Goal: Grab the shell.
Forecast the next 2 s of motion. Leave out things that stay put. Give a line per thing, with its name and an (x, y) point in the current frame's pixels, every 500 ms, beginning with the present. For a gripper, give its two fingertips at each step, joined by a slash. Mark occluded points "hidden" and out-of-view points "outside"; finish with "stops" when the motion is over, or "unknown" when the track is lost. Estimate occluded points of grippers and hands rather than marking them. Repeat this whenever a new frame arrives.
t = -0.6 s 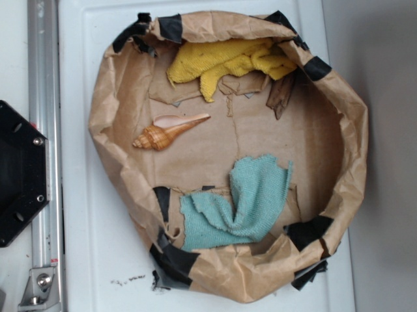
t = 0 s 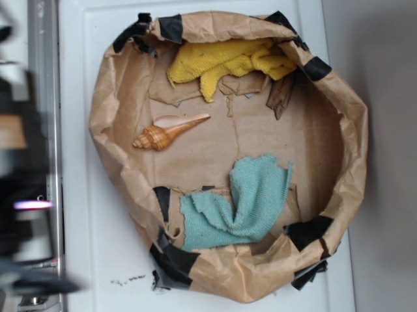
black robot gripper: outside (159, 183)/(164, 86) (181, 162)/(182, 85) (171, 163)/(172, 95) (162, 164)/(163, 104)

